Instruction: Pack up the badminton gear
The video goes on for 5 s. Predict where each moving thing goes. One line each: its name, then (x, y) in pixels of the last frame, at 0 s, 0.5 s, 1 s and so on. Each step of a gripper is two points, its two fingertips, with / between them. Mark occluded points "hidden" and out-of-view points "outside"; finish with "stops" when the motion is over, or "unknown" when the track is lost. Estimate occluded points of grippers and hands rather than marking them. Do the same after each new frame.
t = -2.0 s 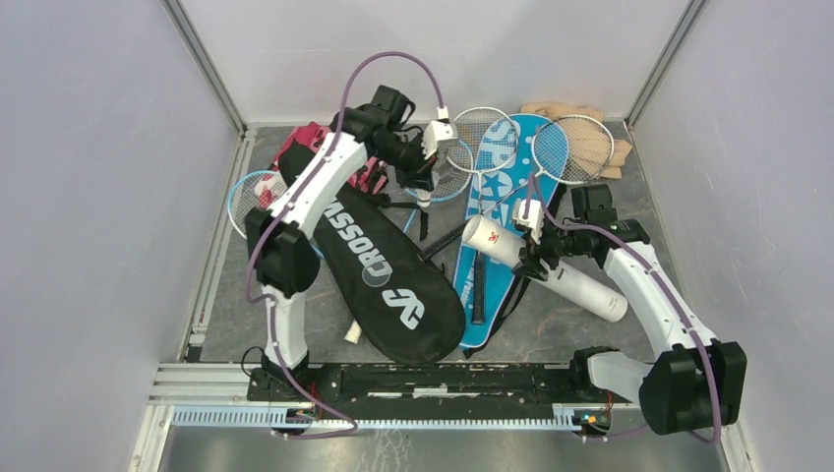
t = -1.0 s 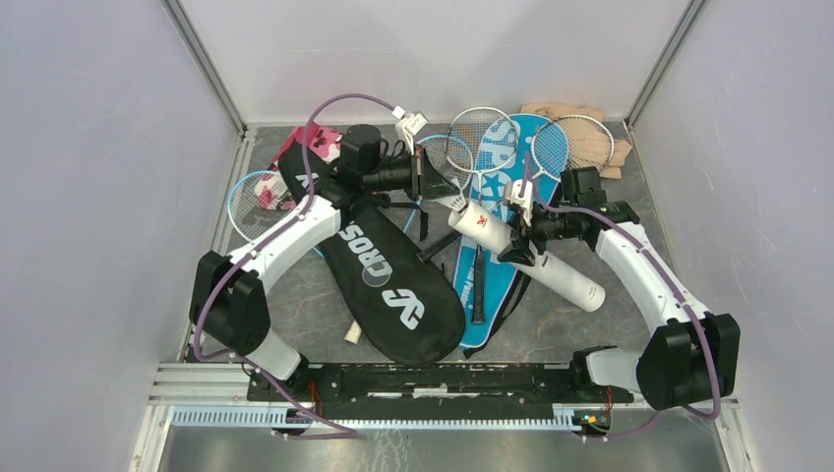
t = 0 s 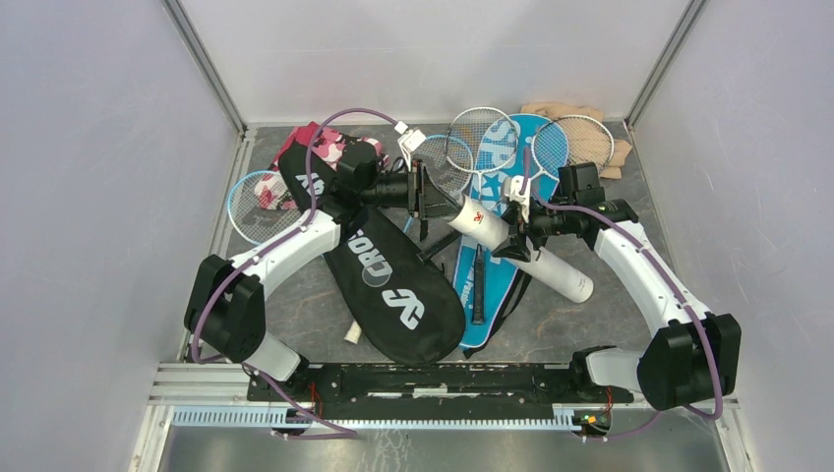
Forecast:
white shuttlecock tube: (521, 249) (525, 249) (527, 251) (528, 254) (528, 256) (524, 254) (526, 255) (528, 263) stops
robot's left gripper: (461, 206)/(465, 212) (453, 207)/(457, 214) (453, 210)/(457, 221) (462, 224)/(466, 236) (476, 236)/(480, 251) (457, 218)/(462, 246) (413, 202)/(422, 239) (382, 251)/(387, 284) (378, 264)/(380, 289) (382, 272)/(383, 285) (381, 278)/(381, 278)
robot's right gripper: (492, 250)/(495, 225) (494, 250)/(498, 225) (496, 252)/(500, 228) (495, 255)/(499, 230) (492, 257)/(495, 233) (494, 254)/(497, 230) (499, 257)/(498, 232) (501, 274)/(496, 248) stops

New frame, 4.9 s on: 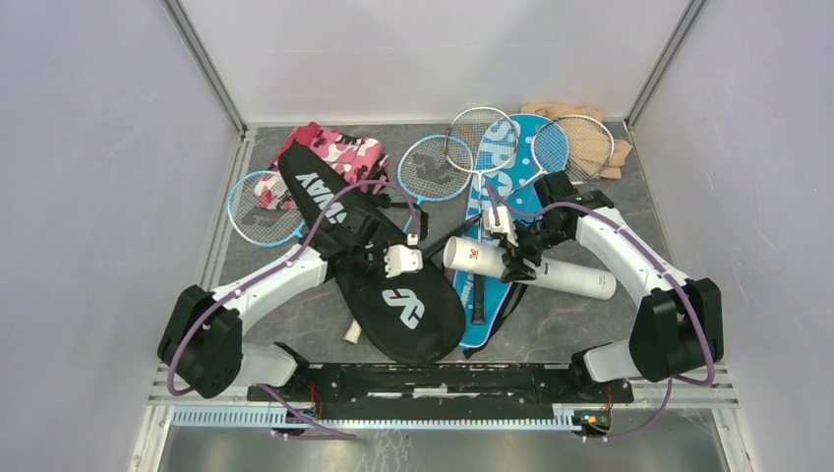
white shuttlecock tube: (530, 269) (528, 265) (515, 249) (514, 247) (514, 247) (517, 249) (519, 251) (520, 253) (522, 258) (525, 259) (531, 243)
clear round tube lid: hidden (405, 228) (432, 217) (439, 212) (443, 212) (446, 215) (448, 215) (447, 219) (447, 228) (450, 229) (460, 201)
robot's left gripper: (382, 278)/(382, 279) (403, 238)/(403, 238) (435, 217)/(435, 217) (442, 214)/(442, 214) (445, 218)/(445, 218) (447, 221)/(449, 225) (446, 223)/(448, 228) (448, 225)/(450, 232) (450, 231)/(452, 241) (451, 232)/(453, 245) (429, 200)/(438, 221)
robot's right gripper: (500, 278)/(497, 253) (497, 273)/(495, 248) (486, 254)/(487, 229) (484, 249)/(486, 223) (484, 251)/(485, 226) (484, 253)/(486, 228) (485, 253)/(487, 228) (486, 255)/(488, 230) (491, 266)/(490, 241) (492, 266)/(492, 241) (496, 239)/(503, 214)

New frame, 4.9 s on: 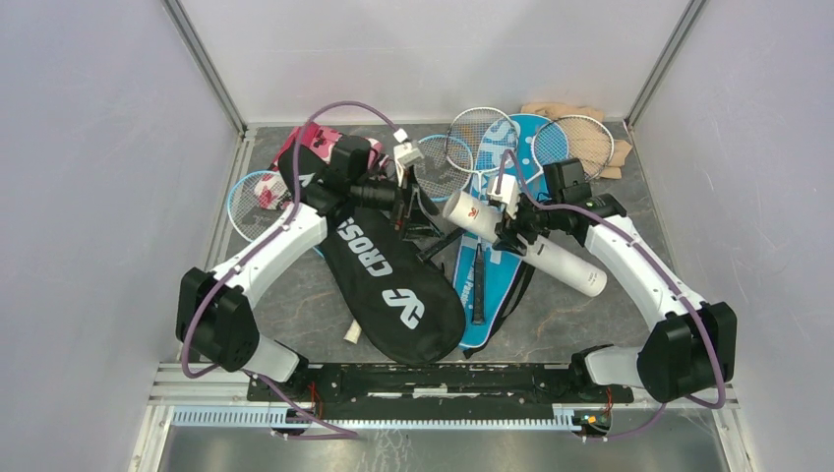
white shuttlecock tube: (525, 244) (576, 236) (587, 251) (597, 265) stops
clear round tube lid: (451, 206) (530, 165) (566, 178) (598, 190) stops
black Crossway racket bag: (375, 263) (375, 263) (375, 263) (375, 263) (375, 263) (375, 263) (375, 263) (375, 263) (375, 263) (367, 267) (357, 268)
robot's left gripper: (439, 213)/(445, 234) (381, 146)/(407, 164) (383, 180)/(408, 193) (378, 193)/(401, 212) (366, 195)/(389, 218) (363, 197)/(383, 225) (383, 217)/(382, 248) (394, 211)/(382, 238) (390, 229)/(382, 240) (369, 231)/(369, 231) (356, 234)/(355, 234)
robot's right gripper: (493, 244)/(499, 219) (541, 213)/(561, 199) (589, 225)/(612, 226) (583, 234)/(603, 241) (582, 226)/(610, 235) (581, 210)/(613, 211) (534, 216)/(560, 202) (532, 238)/(555, 224) stops

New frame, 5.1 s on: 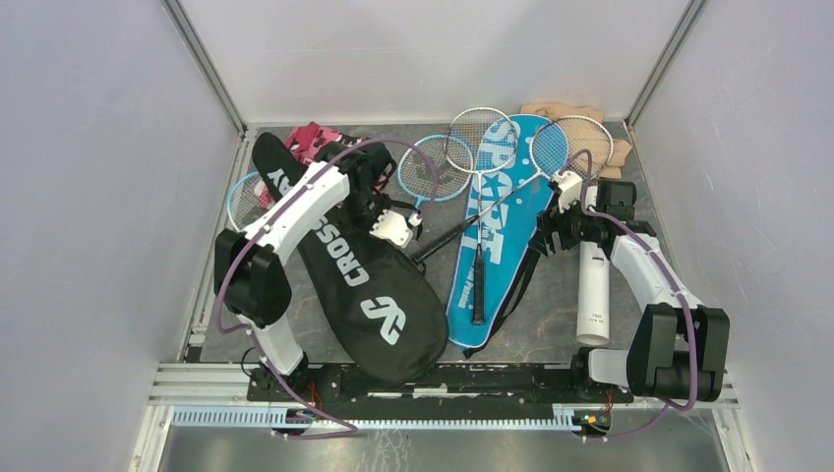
black Crossway racket bag: (356, 269) (380, 207) (392, 160) (381, 147) (383, 180) (395, 213) (392, 232) (389, 236) (391, 235) (396, 230) (402, 227)
robot's left gripper: (357, 230)/(357, 231) (370, 185)/(370, 186) (376, 154)/(376, 154) (353, 136)/(353, 136) (383, 184)/(383, 184) (411, 197)/(418, 198) (418, 206)/(431, 211) (422, 208)/(434, 214) (421, 205)/(433, 213) (422, 199)/(437, 213) (425, 227)/(436, 244)
robot's right gripper: (529, 242)/(550, 227) (532, 209)/(554, 192) (515, 163)/(541, 144) (460, 163)/(481, 141) (440, 161)/(460, 143) (439, 186)/(458, 176) (440, 195)/(457, 186) (446, 193)/(454, 188) (450, 192)/(455, 189) (454, 194)/(464, 189) (503, 196)/(514, 191)

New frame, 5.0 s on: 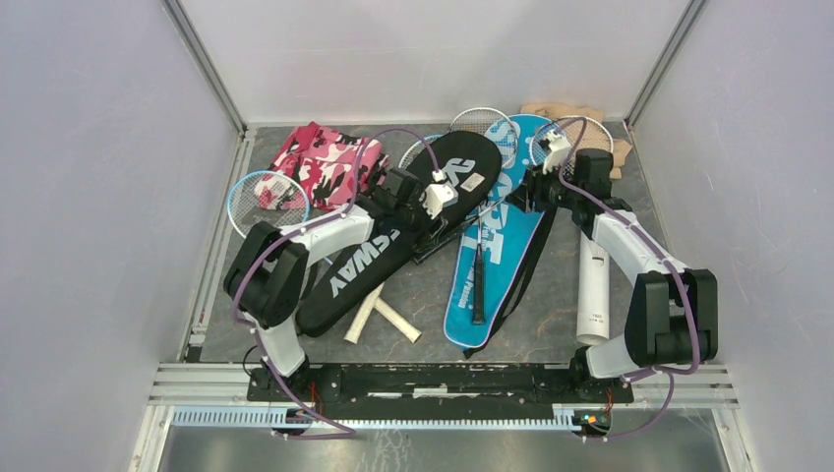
black Crossway racket bag: (403, 227) (403, 226) (396, 215) (412, 213) (417, 218) stops
robot's left gripper: (425, 227)/(436, 244) (430, 236)/(431, 237) (422, 215)/(422, 215) (435, 190)/(435, 190) (442, 201)/(442, 201) (442, 202)/(442, 202) (443, 195)/(451, 198) (446, 201)/(458, 206) (444, 199)/(455, 205) stops
robot's right gripper: (505, 197)/(516, 193) (509, 214)/(519, 209) (497, 206)/(512, 200) (456, 189)/(474, 181) (452, 182)/(462, 179) (455, 183)/(455, 183) (458, 189)/(458, 189) stops

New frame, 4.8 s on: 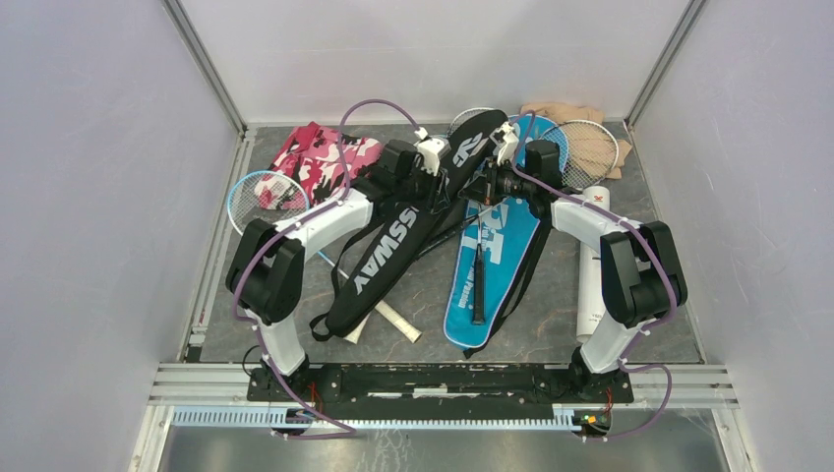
black Crossway racket bag: (418, 216) (418, 218) (418, 220) (419, 220) (419, 220) (420, 219) (420, 220) (420, 219) (415, 213) (396, 205) (384, 203)
robot's left gripper: (441, 199)/(450, 203) (447, 204)/(449, 205) (445, 199)/(445, 199) (446, 199)/(446, 199) (445, 201)/(445, 201) (434, 195)/(444, 204) (425, 193)/(446, 211) (427, 200)/(437, 210) (426, 191)/(426, 191) (393, 172)/(393, 172) (386, 164)/(386, 164)
robot's right gripper: (460, 193)/(460, 193) (461, 195)/(461, 195) (461, 197)/(466, 195) (457, 196)/(469, 194) (462, 195)/(462, 195) (460, 192)/(460, 192) (461, 192)/(461, 192) (462, 191)/(462, 191) (461, 186)/(464, 185) (462, 180)/(479, 173) (506, 180)/(528, 182)

